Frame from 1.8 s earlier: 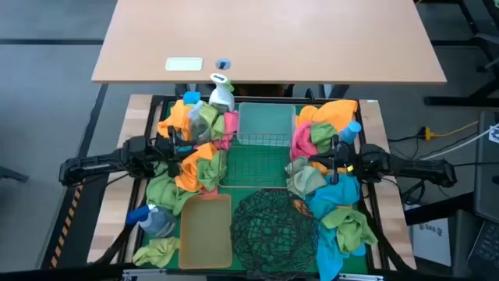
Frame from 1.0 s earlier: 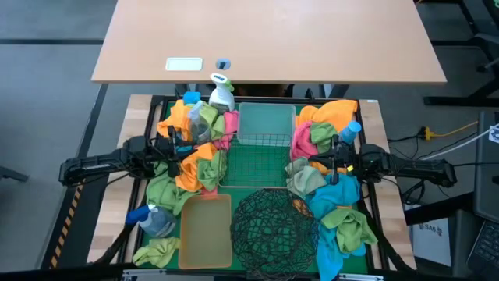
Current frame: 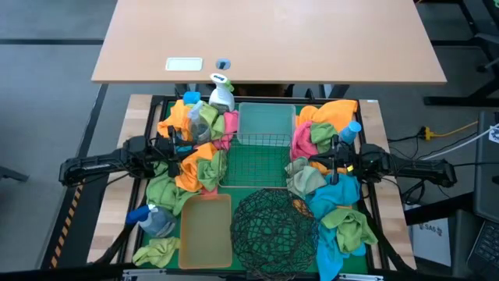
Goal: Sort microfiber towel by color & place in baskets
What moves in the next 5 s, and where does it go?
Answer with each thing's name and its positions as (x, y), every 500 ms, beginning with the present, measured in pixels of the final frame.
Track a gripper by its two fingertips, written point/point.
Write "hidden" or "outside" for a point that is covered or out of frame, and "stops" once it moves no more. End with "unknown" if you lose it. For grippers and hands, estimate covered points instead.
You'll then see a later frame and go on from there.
robot's right gripper: (311, 157)/(311, 157) (311, 157)/(311, 156) (317, 152)/(317, 148) (332, 153)/(328, 140) (317, 158)/(313, 146) (305, 167)/(302, 157) (309, 171)/(307, 161) (314, 173)/(314, 163) (309, 180)/(308, 171) (307, 175)/(307, 175) (307, 174)/(307, 174)

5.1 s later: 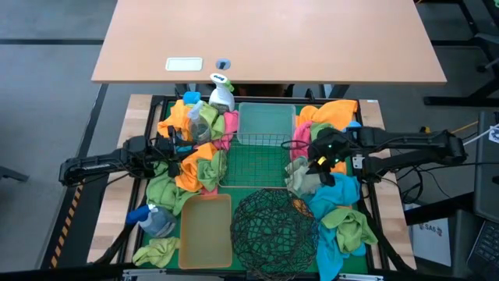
pale grey-green towel: (303, 177) (300, 175) (294, 173) (313, 230) (282, 240) (271, 237) (271, 237) (269, 234) stops
robot's right gripper: (306, 173)/(306, 173) (302, 160)/(302, 160) (313, 166)/(312, 166) (320, 206)/(320, 205) (280, 234)/(280, 234) (271, 229)/(271, 228) (273, 230)/(272, 227) (286, 218)/(283, 204) (293, 176)/(291, 162) (298, 136)/(298, 125) (301, 131)/(302, 120)

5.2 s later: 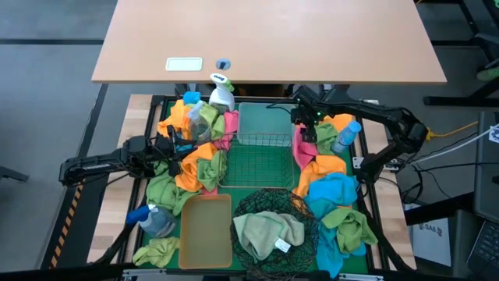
pink towel: (303, 144) (303, 144) (303, 145) (302, 141) (288, 118) (271, 101) (271, 118) (267, 120) (256, 119) stops
robot's right gripper: (300, 133)/(300, 122) (302, 139)/(301, 129) (299, 135)/(299, 130) (299, 126)/(299, 126) (288, 94)/(288, 94) (274, 78)/(274, 77) (267, 96)/(267, 95) (268, 101)/(268, 99) (268, 107)/(268, 96) (265, 113)/(265, 101) (256, 123)/(255, 110)

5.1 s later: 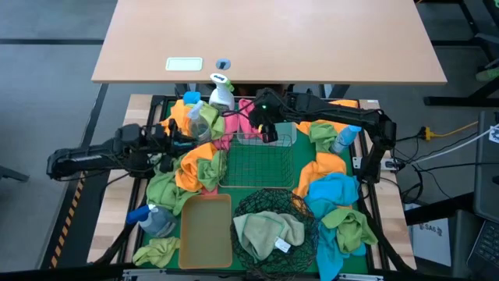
robot's left gripper: (198, 142)/(198, 147) (210, 160)/(209, 165) (212, 170)/(211, 175) (213, 168)/(213, 173) (213, 171)/(212, 176) (214, 171)/(213, 176) (213, 171)/(212, 176) (210, 171)/(209, 177) (211, 167)/(210, 173) (215, 170)/(214, 176) (215, 171)/(215, 171)

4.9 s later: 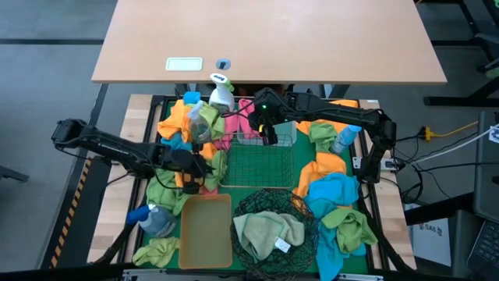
green towel: (214, 170) (210, 163) (213, 153) (213, 148) (211, 147) (214, 151) (248, 163) (266, 186) (272, 220) (275, 228) (278, 237)
robot's left gripper: (215, 172)/(215, 172) (212, 158)/(212, 158) (213, 141)/(213, 141) (211, 135)/(211, 135) (212, 142)/(212, 142) (211, 137)/(211, 140) (212, 137)/(212, 145) (212, 137)/(212, 145) (213, 140)/(214, 147) stops
robot's right gripper: (253, 129)/(251, 116) (245, 136)/(242, 123) (230, 141)/(227, 127) (213, 145)/(213, 131) (208, 148)/(209, 138) (215, 148)/(215, 146) (251, 155)/(251, 154) (272, 175)/(272, 174) (272, 218)/(271, 216) (269, 229)/(269, 227) (273, 234)/(272, 229)

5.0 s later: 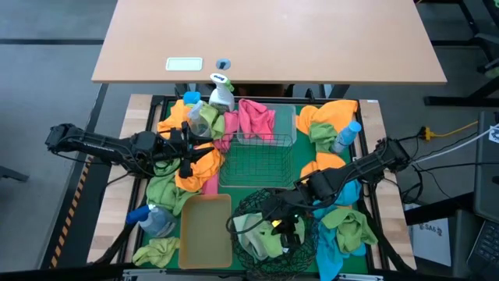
green towel: (350, 228) (350, 228) (350, 228) (350, 228) (350, 228) (350, 229) (346, 228) (327, 221) (302, 206) (288, 216) (274, 226)
robot's right gripper: (273, 234)/(272, 229) (285, 232)/(283, 220) (310, 216)/(309, 202) (328, 227)/(329, 214) (330, 228)/(331, 215) (330, 220)/(330, 219) (329, 214)/(329, 214) (310, 203)/(310, 202) (306, 192)/(306, 191) (299, 206)/(299, 206) (274, 237)/(273, 236)

